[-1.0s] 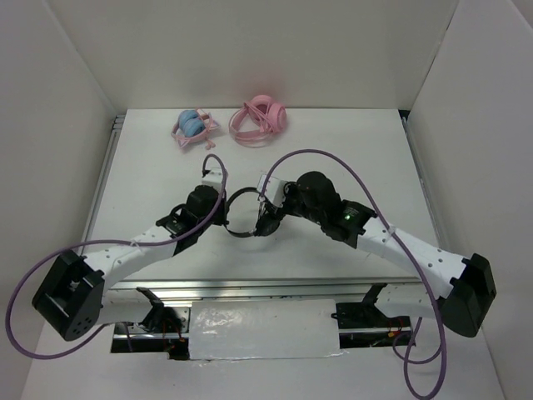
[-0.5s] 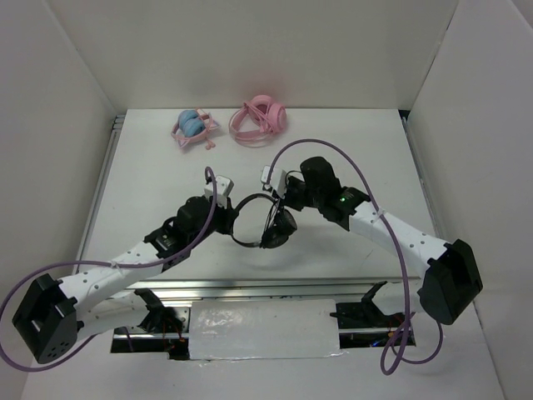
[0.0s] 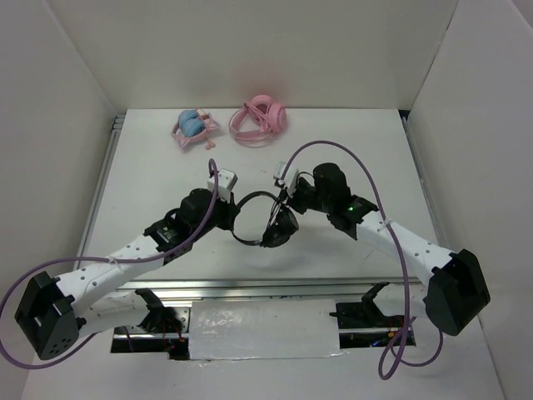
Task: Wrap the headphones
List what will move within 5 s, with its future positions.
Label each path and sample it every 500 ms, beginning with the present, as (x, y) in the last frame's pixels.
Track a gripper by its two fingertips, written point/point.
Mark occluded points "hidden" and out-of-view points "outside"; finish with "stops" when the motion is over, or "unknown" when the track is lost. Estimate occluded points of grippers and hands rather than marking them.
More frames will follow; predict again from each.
black headphones with cable: (266, 220) (265, 214) (258, 201) (248, 189) (243, 193) (237, 203) (238, 209) (236, 199) (229, 144) (220, 161) (216, 169)
robot's left gripper: (238, 208)/(239, 208) (237, 203)/(237, 203) (230, 193)/(230, 193) (220, 185)/(221, 185) (214, 193)/(215, 193) (209, 206)/(210, 206) (209, 208)/(210, 208) (210, 199)/(211, 199) (203, 144)/(204, 144) (193, 176)/(194, 175) (189, 177)/(191, 177)
robot's right gripper: (279, 197)/(280, 193) (283, 194)/(294, 173) (286, 179)/(299, 156) (283, 163)/(301, 143) (236, 183)/(249, 165) (229, 212)/(238, 200) (236, 226)/(244, 214) (237, 216)/(246, 204) (273, 185)/(290, 178) (275, 187)/(292, 182) (271, 190)/(294, 182)

